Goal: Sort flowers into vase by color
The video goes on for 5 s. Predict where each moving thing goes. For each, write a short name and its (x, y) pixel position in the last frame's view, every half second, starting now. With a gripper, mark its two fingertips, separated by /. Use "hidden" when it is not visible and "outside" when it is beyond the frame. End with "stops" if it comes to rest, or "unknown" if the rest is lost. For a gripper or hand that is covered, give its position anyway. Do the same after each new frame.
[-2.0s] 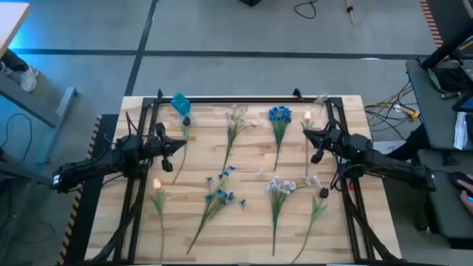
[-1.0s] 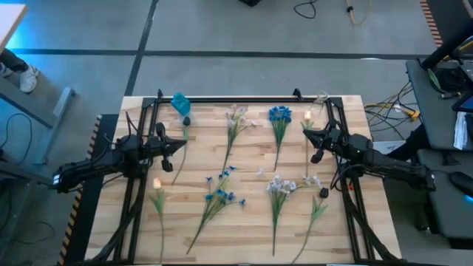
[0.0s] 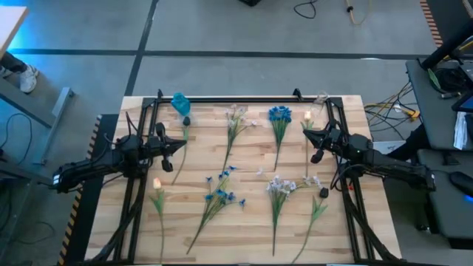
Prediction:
black tulip: (183, 147) (183, 147) (183, 147) (183, 147) (183, 147) (183, 147) (183, 147) (183, 147) (183, 146) (185, 142) (192, 129)
robot's left gripper: (187, 143)/(187, 143) (187, 143)/(187, 143) (185, 136)/(185, 136) (184, 134)/(184, 134) (180, 129)/(180, 129) (183, 137)/(183, 137) (184, 141)/(184, 141) (178, 136)/(184, 140) (182, 135)/(188, 137) (184, 138)/(188, 140) (201, 120)/(201, 120)

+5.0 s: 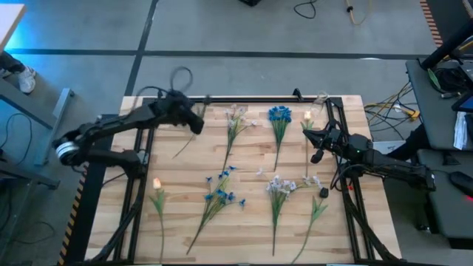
black tulip: (194, 126) (178, 71) (174, 69) (174, 77) (174, 86) (174, 95) (172, 104) stops
robot's left gripper: (201, 116)/(201, 116) (180, 65)/(180, 65) (175, 62)/(175, 62) (177, 74)/(177, 74) (174, 79)/(176, 80) (170, 85)/(175, 88) (163, 91)/(170, 95) (166, 99)/(172, 103) (163, 98)/(170, 102) (157, 89)/(164, 94) (174, 105)/(175, 107)

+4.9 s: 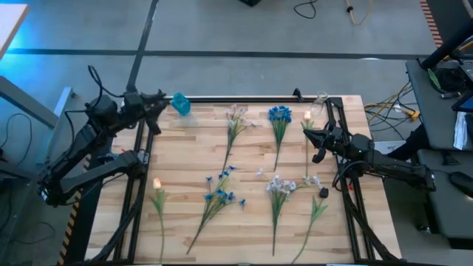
peach tulip: (307, 141) (307, 141) (307, 141) (307, 141) (308, 134) (310, 122) (312, 110) (332, 86) (336, 73) (336, 66) (331, 74)
robot's left gripper: (168, 96)/(170, 101) (189, 135)/(189, 135) (193, 156)/(193, 156) (196, 159)/(196, 159) (197, 160)/(197, 160) (198, 160)/(198, 160) (200, 162)/(200, 162) stops
robot's right gripper: (303, 131)/(303, 131) (302, 131)/(302, 131) (300, 131)/(300, 131) (306, 136)/(311, 134) (306, 134)/(311, 133) (302, 133)/(304, 133) (301, 118)/(301, 117) (333, 80)/(333, 80) (338, 64)/(338, 64) (337, 59)/(338, 59) (336, 63)/(336, 63)

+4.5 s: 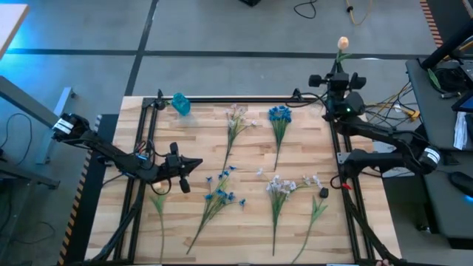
peach tulip: (336, 66) (331, 74) (326, 81) (321, 90) (320, 97) stops
robot's right gripper: (337, 59)/(338, 59) (336, 63)/(336, 63) (329, 71)/(330, 71) (321, 80)/(327, 80) (323, 87)/(331, 87) (319, 88)/(327, 86) (321, 93)/(329, 91) (319, 110)/(325, 107) (312, 120)/(312, 120) (298, 153)/(298, 153) (306, 192)/(306, 192)

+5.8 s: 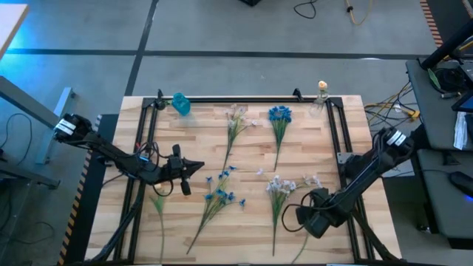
black tulip: (312, 222) (311, 222) (310, 222) (304, 205) (274, 166) (237, 152) (230, 147) (225, 149) (220, 145) (209, 136) (181, 117)
robot's left gripper: (204, 164)/(204, 164) (204, 164)/(204, 164) (205, 165)/(205, 165) (204, 166)/(204, 166) (206, 172)/(206, 172) (214, 163)/(214, 163) (225, 150)/(225, 155) (229, 146)/(229, 153) (227, 148)/(227, 148) (217, 135)/(217, 135) (184, 109)/(184, 109)
robot's right gripper: (314, 219)/(320, 219) (314, 219)/(319, 219) (310, 219)/(313, 219) (302, 200)/(302, 200) (271, 162)/(272, 162) (236, 152)/(236, 152) (230, 149)/(230, 149) (224, 150)/(224, 150) (222, 150)/(223, 150) (223, 143)/(225, 135) (227, 137)/(227, 136)

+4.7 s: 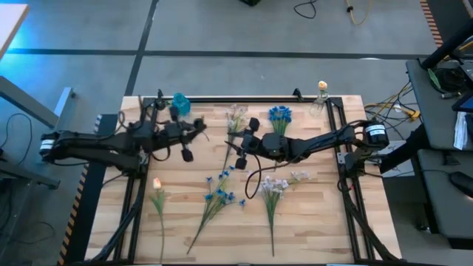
black tulip: (200, 129) (169, 109) (158, 95) (154, 85) (154, 83) (158, 86) (172, 91) (189, 86) (185, 75) (179, 69) (178, 73)
robot's left gripper: (206, 126)/(206, 126) (171, 102)/(171, 102) (157, 88)/(157, 88) (156, 76)/(156, 76) (155, 77)/(155, 77) (158, 81)/(158, 81) (178, 89)/(178, 89) (196, 82)/(196, 82) (185, 60)/(185, 60) (181, 64)/(181, 64) (183, 72)/(183, 72)

